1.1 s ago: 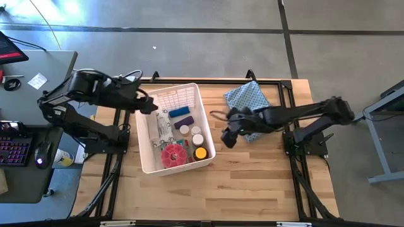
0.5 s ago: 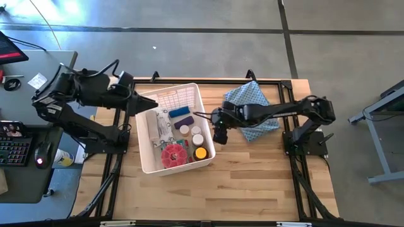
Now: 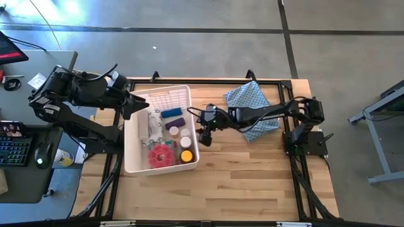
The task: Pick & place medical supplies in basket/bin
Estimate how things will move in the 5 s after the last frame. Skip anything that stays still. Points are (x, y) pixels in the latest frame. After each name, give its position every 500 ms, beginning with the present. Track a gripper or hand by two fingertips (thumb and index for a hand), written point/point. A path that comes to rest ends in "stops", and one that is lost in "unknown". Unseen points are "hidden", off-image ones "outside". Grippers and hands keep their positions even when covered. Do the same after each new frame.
white plastic basket with medical supplies: (160, 130) (150, 132) (147, 132) stops
robot's left gripper: (146, 101)/(150, 105) (145, 92)/(150, 98) (147, 91)/(151, 97) (146, 90)/(151, 96) (122, 83)/(125, 89) (139, 103)/(138, 107) (138, 112)/(138, 113) (138, 116)/(138, 116) (143, 124)/(143, 124) (142, 124)/(142, 124) (143, 114)/(142, 116)
robot's right gripper: (194, 131)/(196, 123) (185, 135)/(188, 128) (183, 133)/(186, 126) (180, 135)/(184, 128) (183, 127)/(186, 122) (205, 111)/(206, 109) (214, 107)/(214, 107) (220, 105)/(220, 105) (221, 112)/(221, 112) (221, 115)/(221, 115) (226, 111)/(226, 111)

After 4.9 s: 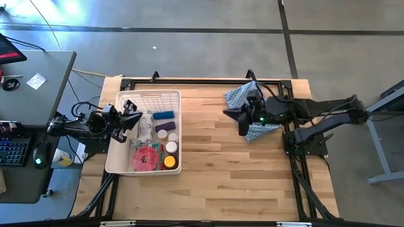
human hand: outside outside outside outside outside outside outside outside (10, 163)/(32, 145) (15, 158)/(33, 141) (25, 156)/(36, 142)
robot's right gripper: (223, 113)/(223, 113) (227, 118)/(227, 118) (249, 115)/(249, 115) (255, 117)/(255, 117) (252, 126)/(252, 126) stops

